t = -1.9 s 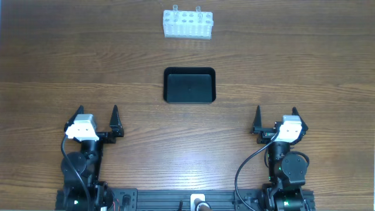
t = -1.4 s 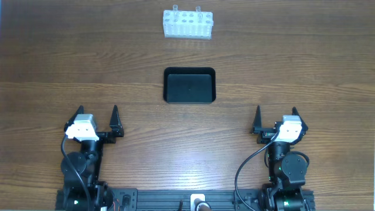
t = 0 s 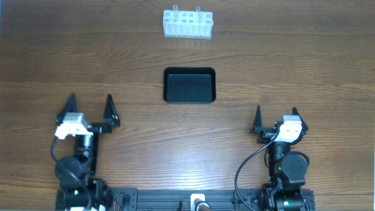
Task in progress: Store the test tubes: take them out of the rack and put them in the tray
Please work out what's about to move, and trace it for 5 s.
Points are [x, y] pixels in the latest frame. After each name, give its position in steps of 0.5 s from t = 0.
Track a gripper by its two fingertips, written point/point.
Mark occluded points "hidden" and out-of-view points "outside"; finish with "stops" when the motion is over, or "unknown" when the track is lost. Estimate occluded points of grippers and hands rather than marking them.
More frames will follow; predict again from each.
left gripper: [73, 93]/[110, 93] [113, 37]/[148, 37] [143, 8]/[175, 8] [158, 2]/[188, 2] [161, 6]/[189, 6] [162, 11]/[188, 12] [165, 14]/[188, 14] [167, 14]/[187, 15] [169, 14]/[184, 15] [171, 14]/[181, 15] [173, 15]/[178, 15]

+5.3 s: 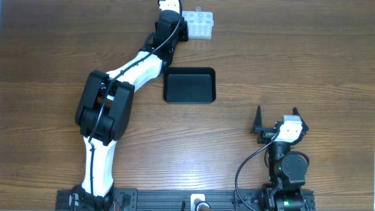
clear test tube: hidden hidden hidden hidden hidden [179, 68] [177, 81] [175, 87] [173, 88] [171, 88] [170, 87]
left gripper: [173, 15]/[178, 15] [173, 14]/[178, 14] [172, 14]/[177, 14] [171, 10]/[175, 10] [170, 22]/[175, 22] [175, 59]/[180, 60] [174, 72]/[179, 73] [172, 78]/[177, 79] [172, 69]/[179, 70] [173, 55]/[183, 57] [173, 41]/[187, 43]

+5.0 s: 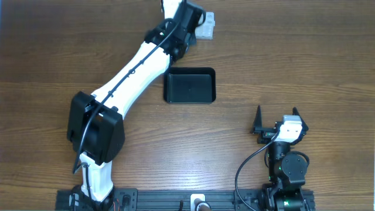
left gripper: [173, 40]/[187, 42] [172, 26]/[186, 27] [170, 11]/[185, 11] [172, 7]/[185, 7] [175, 8]/[182, 8] [176, 8]/[181, 8] outside outside outside [181, 62]/[186, 63] [180, 69]/[185, 70]

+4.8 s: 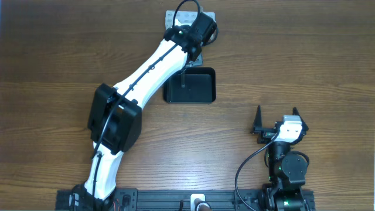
clear test tube: [183, 76] [182, 81] [180, 87] [180, 88] [177, 89] [180, 88] [181, 87] [181, 87] [180, 87] stops
left gripper: [180, 67]/[186, 67] [179, 72]/[185, 73] [178, 77]/[183, 78] [177, 79]/[183, 79] [174, 79]/[180, 79] [174, 79]/[182, 79] [174, 77]/[184, 76] outside [61, 28]/[103, 28] [66, 45]/[107, 45] [76, 74]/[113, 75]

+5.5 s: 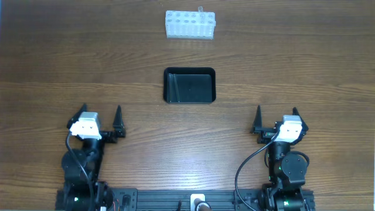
right gripper: [258, 105]/[294, 107] [258, 105]/[294, 107] [258, 105]/[294, 107] [258, 105]/[294, 107] [252, 87]/[287, 87] [243, 64]/[279, 63] [234, 41]/[271, 39] [203, 26]/[237, 23] [186, 17]/[218, 15] [185, 13]/[215, 12] [186, 13]/[214, 12]

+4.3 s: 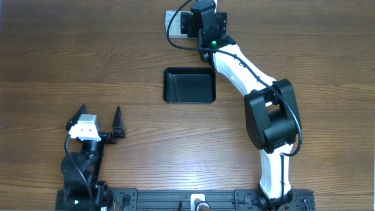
right gripper: [185, 13]/[216, 12] [185, 13]/[215, 12] [187, 13]/[213, 13] [193, 13]/[208, 13] [195, 12]/[206, 12] [197, 12]/[206, 12] [199, 12]/[206, 12] [199, 12]/[205, 12] [199, 11]/[204, 11] [199, 11]/[203, 11] outside

